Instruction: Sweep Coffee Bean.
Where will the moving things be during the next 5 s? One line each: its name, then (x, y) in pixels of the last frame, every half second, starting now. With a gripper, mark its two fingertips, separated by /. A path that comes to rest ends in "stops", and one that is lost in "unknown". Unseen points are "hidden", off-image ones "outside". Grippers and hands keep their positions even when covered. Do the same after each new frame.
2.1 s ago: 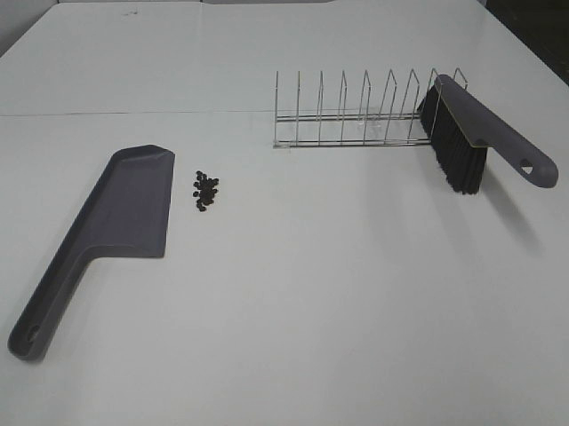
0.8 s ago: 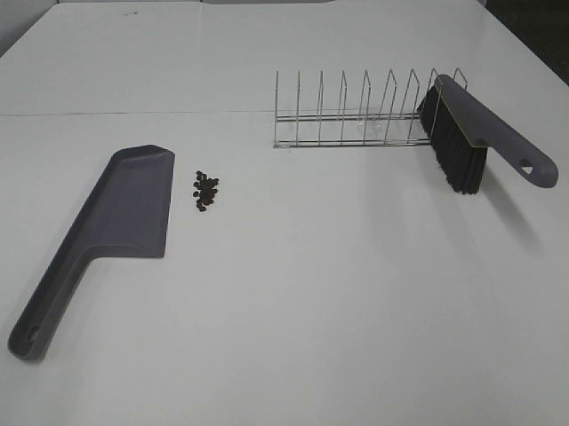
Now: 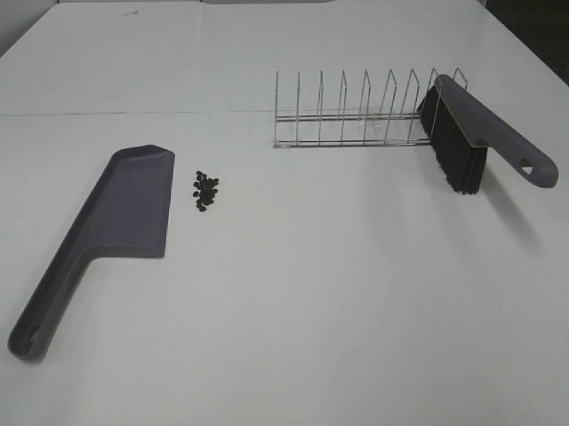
left gripper: outside outside outside outside outside outside outside outside (5, 191)/(78, 196) (33, 258)/(107, 256) (34, 276)/(106, 275)

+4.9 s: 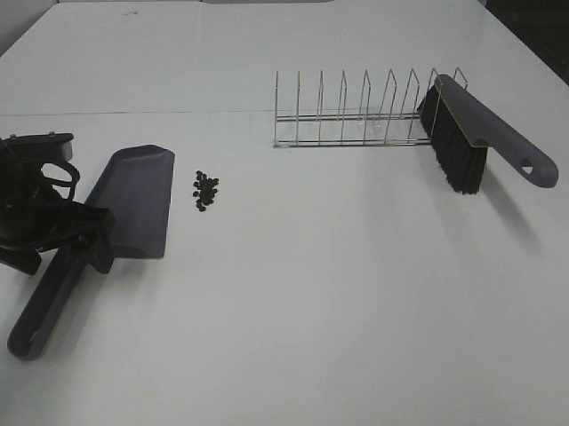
gray dustpan: (103, 233) (103, 233) (108, 234) (100, 221) (92, 180) stops
left gripper: (34, 274)/(106, 272) (37, 290)/(104, 291) (54, 292)/(85, 294) (46, 279)/(73, 281) (37, 243)/(68, 246) stops

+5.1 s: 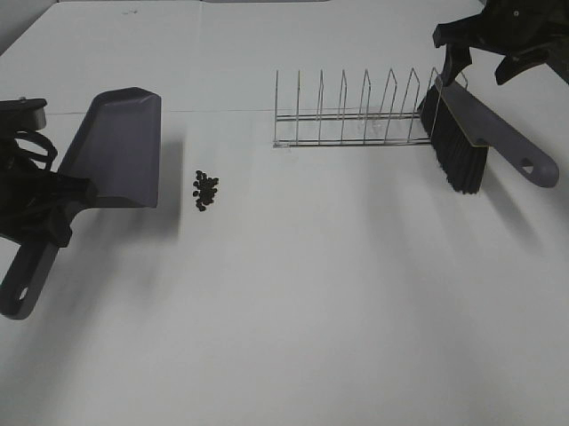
gray dustpan: (90, 183) (90, 183) (90, 183) (89, 185) (79, 220) (113, 241) stops
gray brush with black bristles: (477, 135) (477, 133) (480, 108) (488, 53) (448, 86) (399, 152) (314, 182) (216, 209) (206, 160) (339, 28) (417, 87)
dark coffee beans: (205, 190) (205, 190) (205, 190) (205, 190) (205, 190) (205, 190) (183, 199) (155, 210) (120, 227) stops
left gripper: (36, 244)/(65, 247) (36, 244)/(65, 247) (36, 244)/(65, 247) (34, 246)/(63, 249) (20, 275)/(47, 278) (60, 300)/(86, 304) stops
right gripper: (445, 85)/(499, 84) (444, 115)/(483, 111) (459, 93)/(483, 88) (471, 42)/(499, 36) (422, 72)/(453, 64) (371, 138)/(397, 130) (283, 172)/(309, 162) (183, 203)/(208, 192) (172, 147)/(200, 137) outside outside

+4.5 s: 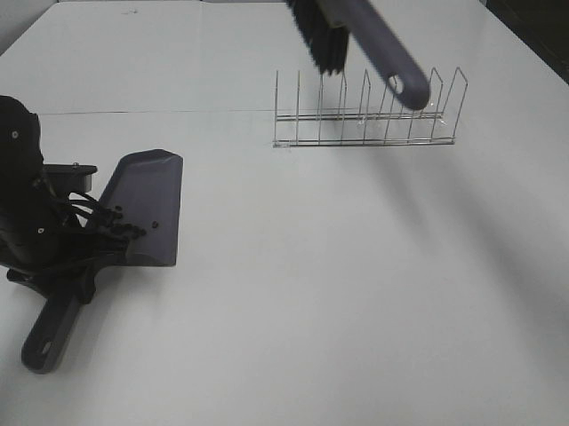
gray dustpan: (113, 241) (113, 241) (113, 241) (113, 241) (113, 241) (115, 239) (124, 231) (178, 212) (201, 219) stops
gray brush with black bristles: (349, 20) (422, 91) (496, 163) (494, 155) (482, 134) (473, 131) (465, 129) stops
dark coffee beans: (120, 227) (120, 227) (120, 227) (120, 227) (120, 227) (121, 226) (130, 218) (181, 203) (202, 212) stops
left gripper: (60, 300)/(86, 304) (60, 300)/(86, 304) (60, 300)/(86, 304) (60, 300)/(86, 304) (60, 300)/(86, 304) (62, 298)/(89, 302) (72, 290)/(99, 293) (127, 268)/(153, 272) (134, 269)/(180, 274) (118, 264)/(186, 272) outside
right gripper: outside outside (473, 149)/(500, 142) (470, 143)/(496, 136) (460, 118)/(484, 112) (448, 108)/(493, 101) (439, 97)/(502, 91) (445, 95)/(510, 85) (446, 83)/(514, 74) (447, 69)/(517, 61) outside

